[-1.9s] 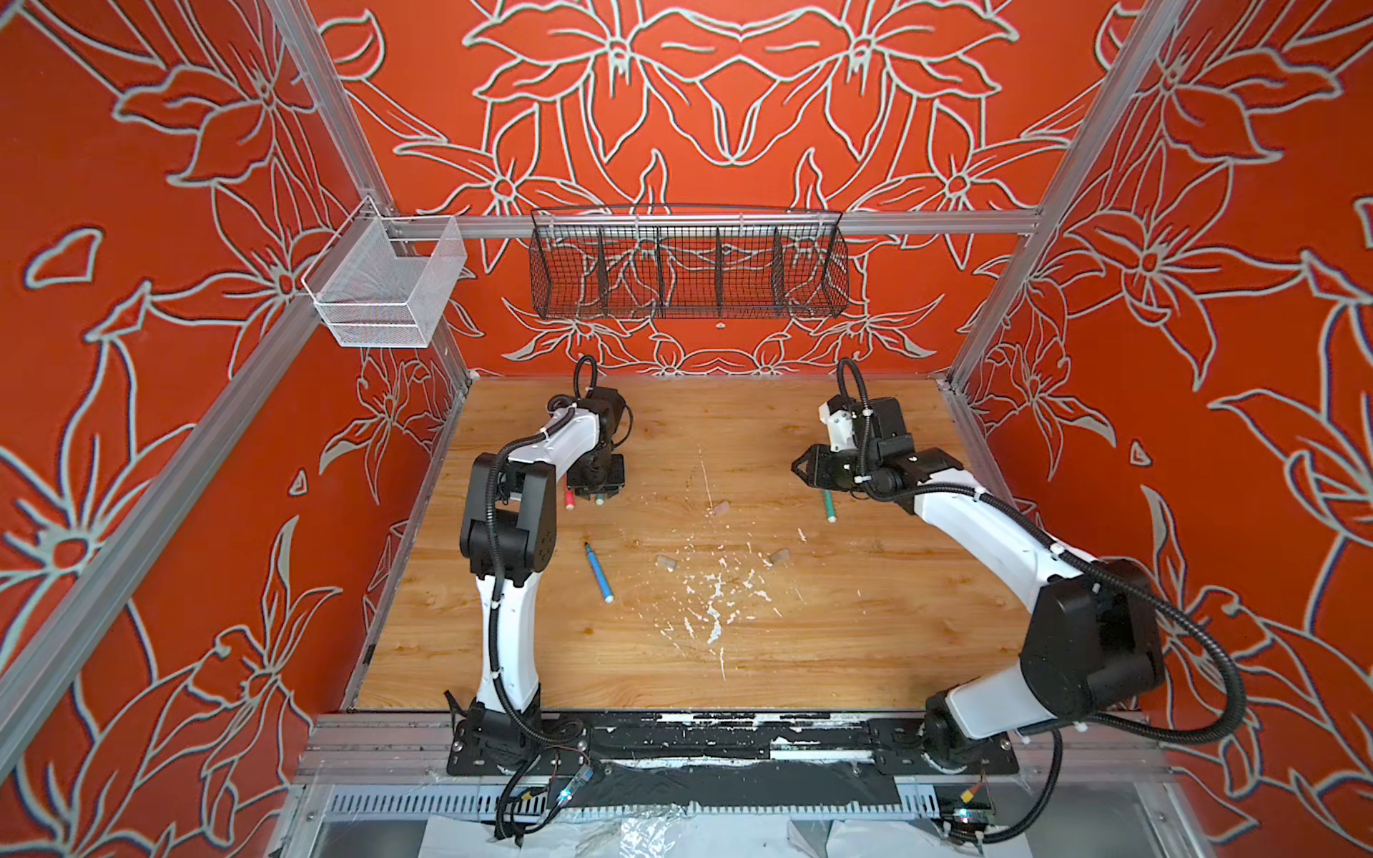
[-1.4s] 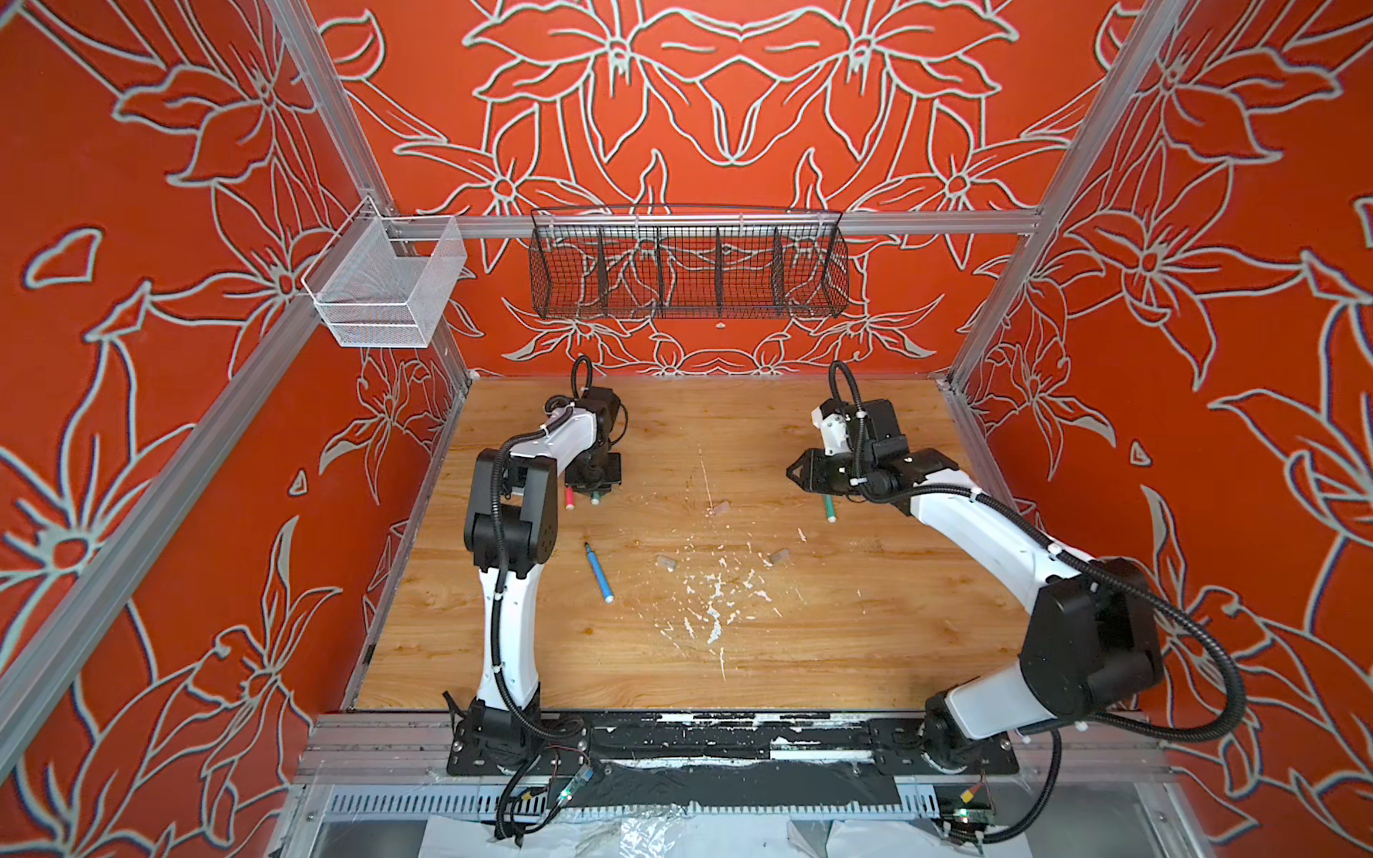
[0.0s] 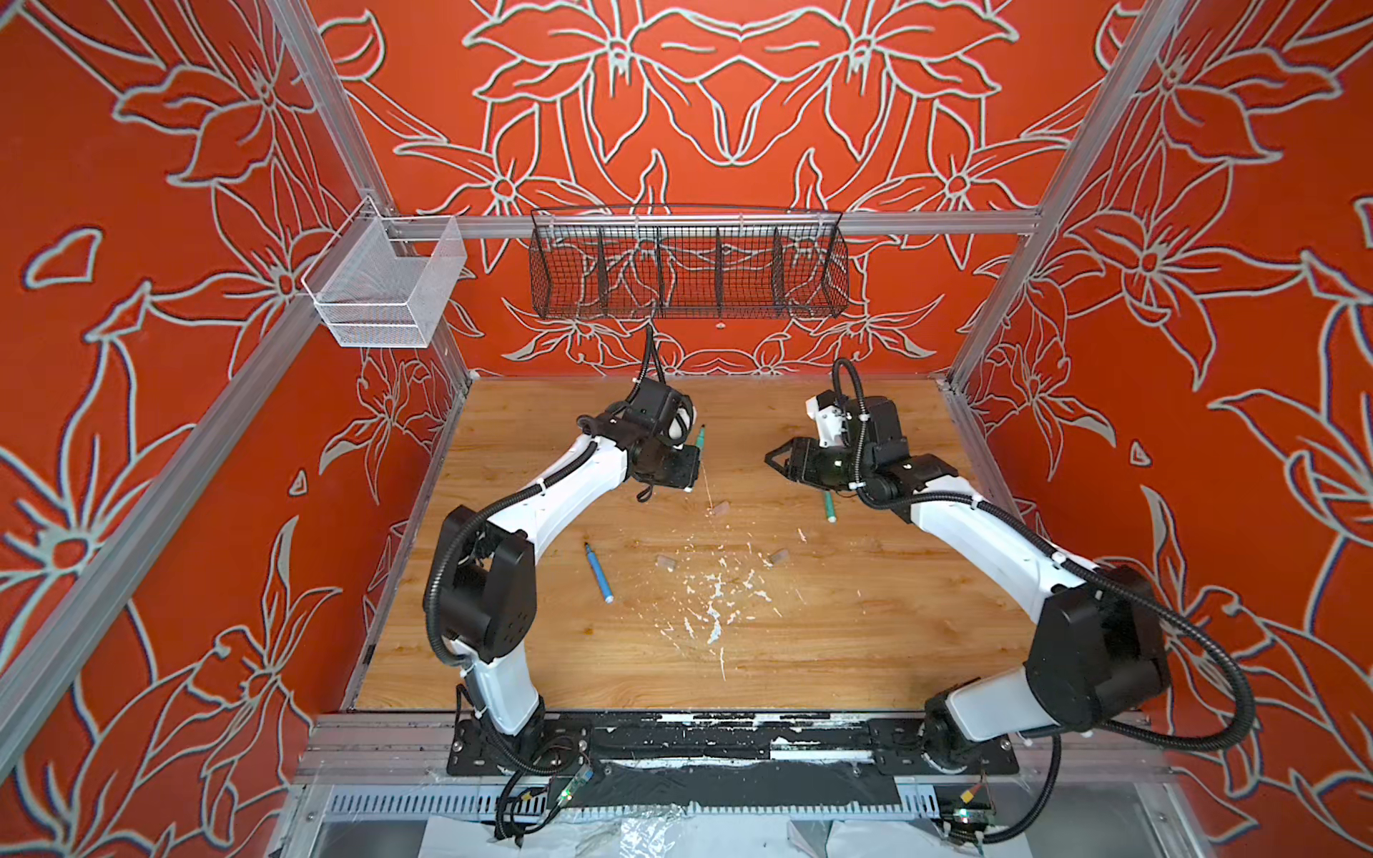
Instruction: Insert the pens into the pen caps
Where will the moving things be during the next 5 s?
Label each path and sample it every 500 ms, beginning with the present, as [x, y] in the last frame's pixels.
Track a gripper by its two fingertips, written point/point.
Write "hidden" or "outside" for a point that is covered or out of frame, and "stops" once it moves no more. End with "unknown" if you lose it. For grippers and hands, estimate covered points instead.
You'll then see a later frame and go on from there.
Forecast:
robot's left gripper: [688, 474]/[693, 475] [719, 476]/[724, 477] [724, 473]/[728, 474] [728, 479]/[734, 481] [719, 476]/[723, 477] [721, 472]/[726, 475] [698, 459]/[704, 462] stops
robot's right gripper: [765, 458]/[782, 463] [727, 442]/[742, 447] [718, 438]/[720, 439] [712, 437]/[715, 438] [714, 435]/[724, 439] [772, 463]/[790, 465] [776, 532]/[804, 533] [767, 551]/[795, 549] [773, 560]/[800, 557] [779, 566]/[804, 563] [768, 537]/[788, 535]

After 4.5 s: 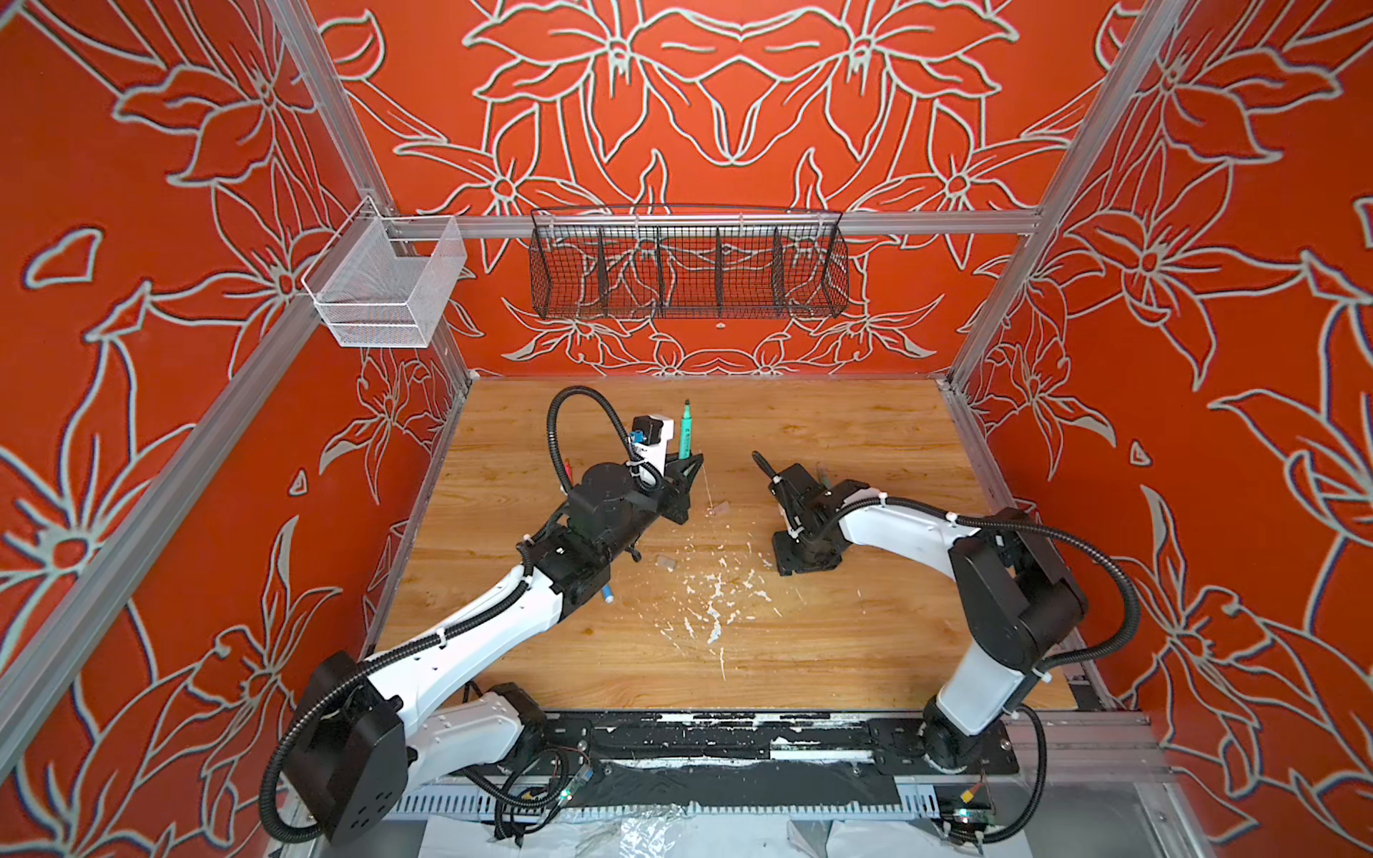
green pen: [684, 435] [686, 438] [690, 439] [691, 440] [691, 440] [691, 440] [691, 440] [693, 441] [703, 450] [713, 456] [717, 455]
clear pen cap: hidden [783, 562] [783, 562] [783, 562] [783, 562] [785, 562] [787, 560] hidden hidden [744, 410] [735, 403]
robot's left gripper: [694, 455]/[700, 457] [696, 457]/[702, 459] [699, 460]/[705, 463] [700, 462]/[706, 464] [700, 462]/[706, 464] [701, 462]/[706, 465] [701, 463]/[706, 465] [701, 463]/[706, 465] [711, 471]/[717, 474] [722, 479]/[728, 482] [727, 479]/[732, 482]
robot's right gripper: [779, 566]/[804, 563] [768, 537]/[788, 535] [772, 548]/[789, 548] [778, 554]/[792, 555] [779, 557]/[792, 557] [777, 552]/[790, 553] [781, 553]/[789, 553] [775, 527]/[781, 527] [760, 446]/[766, 447] [743, 396]/[747, 397] [730, 395]/[734, 396]

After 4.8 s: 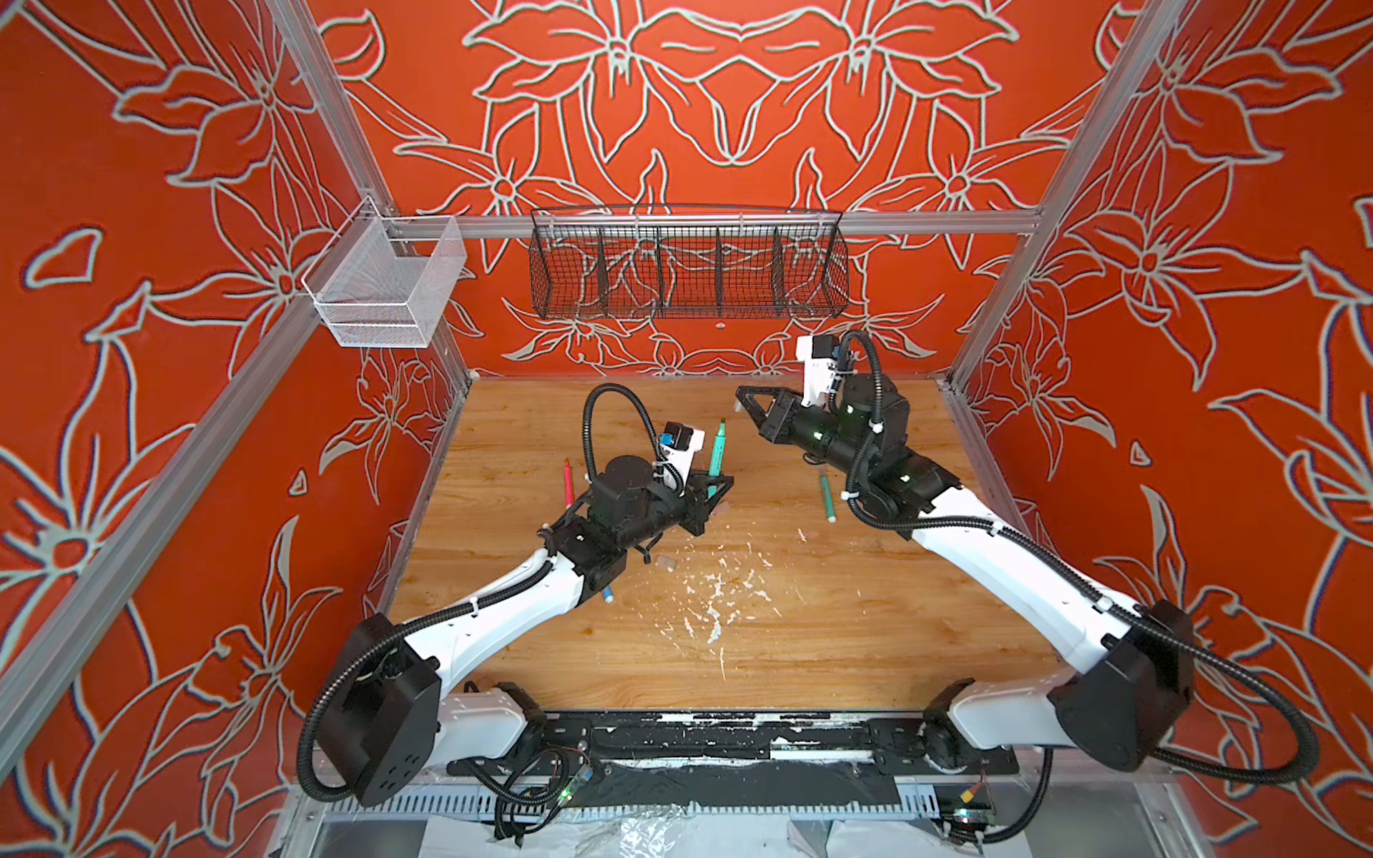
clear pen cap: [738, 401] [729, 407] [720, 412] [721, 413] [723, 414] [721, 416] [717, 421] [717, 420] [723, 421] [734, 430] [736, 431]
robot's right gripper: [737, 391]/[741, 392] [722, 393]/[727, 394] [717, 403]/[721, 403] [718, 406]/[722, 406] [720, 408]/[724, 407] [718, 408]/[723, 407] [713, 416]/[718, 415] [713, 428]/[726, 425] [753, 429]/[769, 426] [747, 407]/[764, 405] [742, 418]/[756, 416]

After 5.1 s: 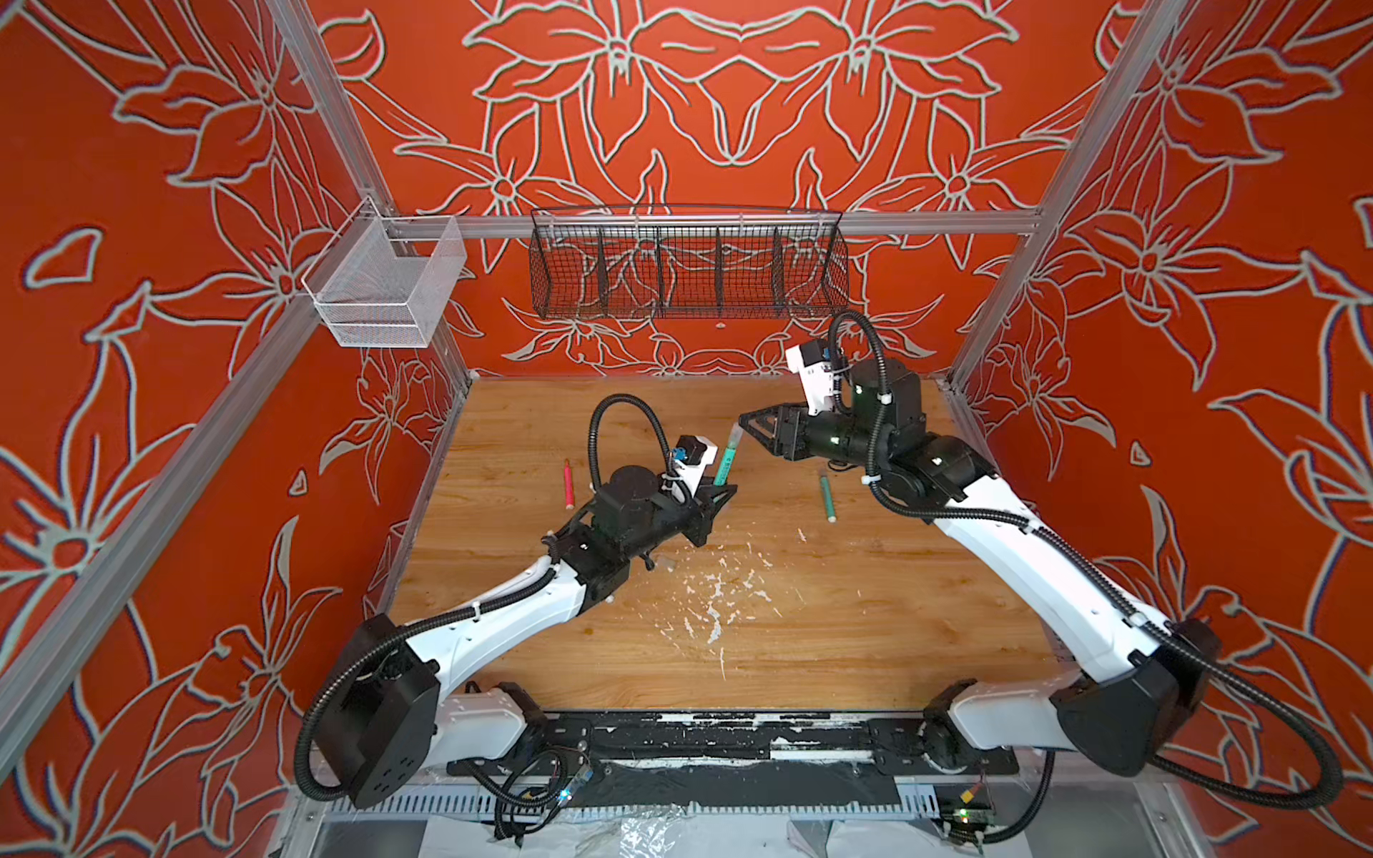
green pen: [727, 461] [726, 460] [726, 458] [727, 457] [729, 461] [729, 461] [732, 460] [739, 452] [741, 450] [742, 450] [720, 414]
clear pen cap: [736, 431] [736, 430] [736, 428] [736, 427] [736, 429] [736, 431] [740, 430] [749, 422] [752, 420] [751, 422] [721, 382]
robot's left gripper: [730, 484]/[735, 488] [727, 485]/[732, 489] [729, 483]/[734, 487] [732, 481]/[737, 485] [732, 485]/[738, 488] [733, 485]/[738, 489] [731, 487]/[736, 490] [738, 472]/[743, 475] [738, 469]/[743, 472] [738, 470]/[743, 474] [745, 449]/[750, 452]
robot's right gripper: [739, 420]/[754, 418] [727, 451]/[739, 449] [730, 439]/[745, 435] [743, 422]/[756, 418] [732, 417]/[742, 414] [726, 417]/[731, 416] [727, 425]/[730, 424] [737, 415]/[740, 414] [740, 418]/[744, 418] [738, 422]/[741, 421] [735, 401]/[743, 400]

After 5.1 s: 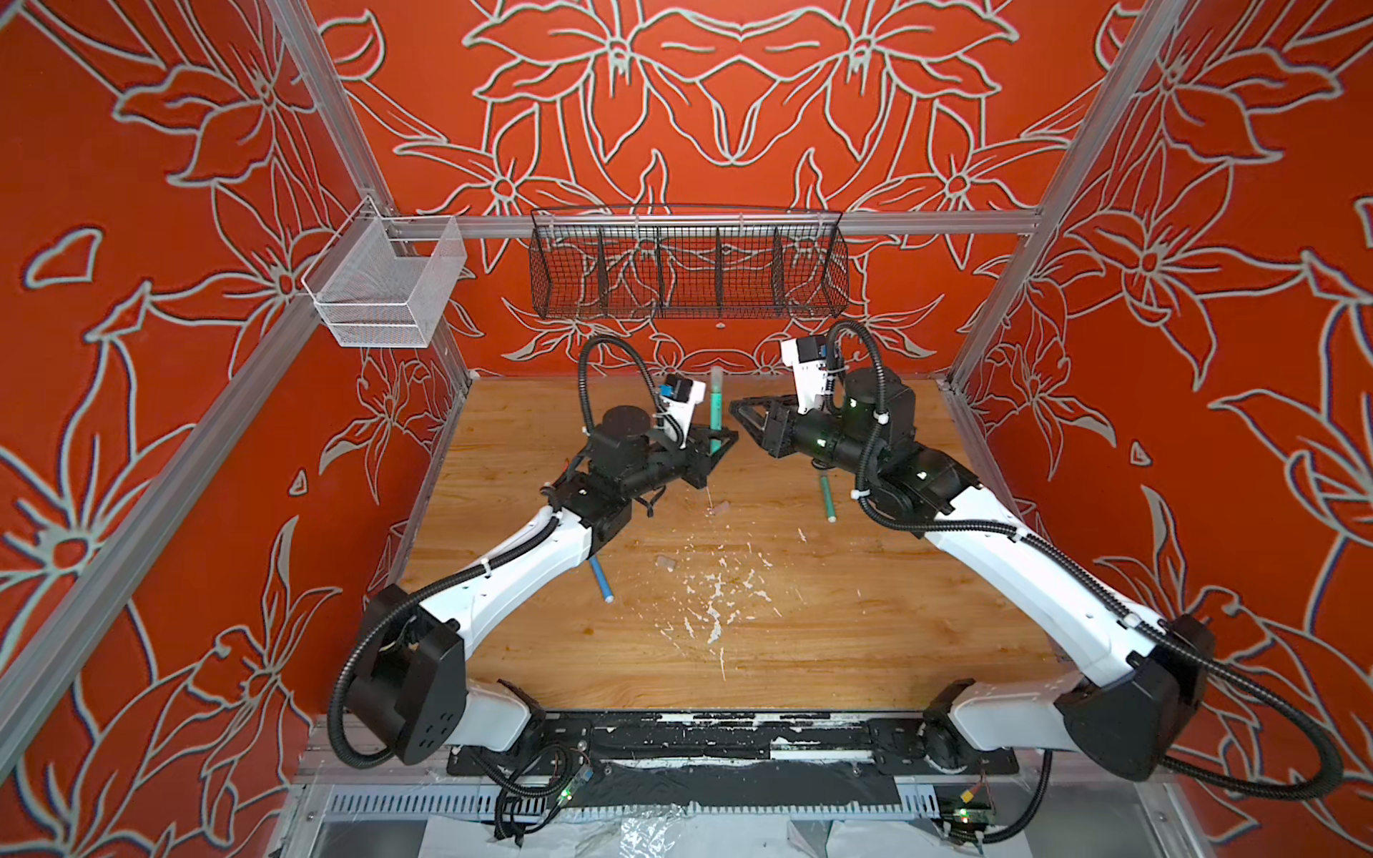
green pen: [717, 408] [692, 425] [690, 425] [690, 427] [691, 427] [693, 429] [753, 420] [793, 473] [802, 501] stops
clear pen cap: [717, 375] [690, 395] [687, 395] [686, 395] [686, 397] [689, 395] [754, 385] hidden hidden hidden hidden
robot's left gripper: [733, 435]/[738, 438] [710, 450]/[714, 451] [706, 446]/[711, 448] [714, 451]/[719, 453] [715, 453]/[720, 455] [713, 452]/[721, 456] [694, 445]/[723, 455] [642, 436]/[680, 432] [633, 441]/[672, 434] stops
robot's right gripper: [731, 405]/[741, 403] [737, 399]/[754, 394] [740, 419]/[751, 415] [701, 424]/[713, 418] [681, 431]/[690, 426] [680, 432]/[684, 429] [728, 399]/[734, 398] [782, 460]/[789, 460] [794, 491]/[801, 491] stops

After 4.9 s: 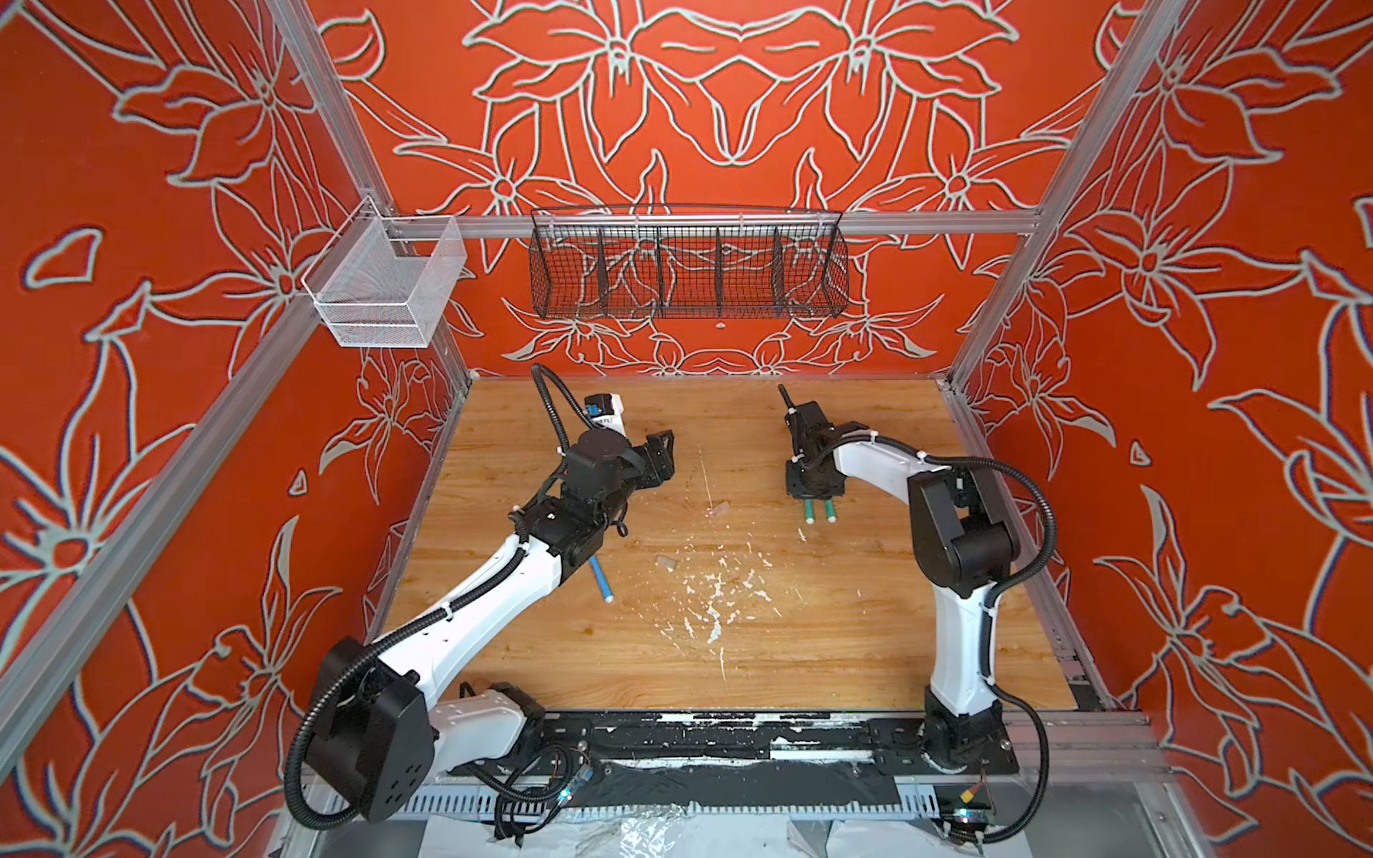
pink pen: hidden hidden hidden [569, 483] [569, 483] [579, 479] [608, 473] [697, 462] [727, 463] stops
robot's left gripper: [631, 442]/[669, 434] [624, 441]/[663, 433] [576, 424]/[619, 414] [547, 468]/[579, 460] [556, 496]/[576, 493] [564, 497]/[569, 497] [601, 481]/[607, 481] [696, 493]/[700, 494] [720, 487]/[725, 489] stops
robot's right gripper: [800, 489]/[810, 489] [795, 476]/[811, 476] [793, 466]/[811, 466] [784, 476]/[801, 476] [782, 476]/[799, 476] [781, 477]/[797, 476] [781, 474]/[798, 474] [778, 462]/[798, 465] [743, 449]/[758, 453] [717, 454]/[728, 456] [719, 451]/[723, 452]

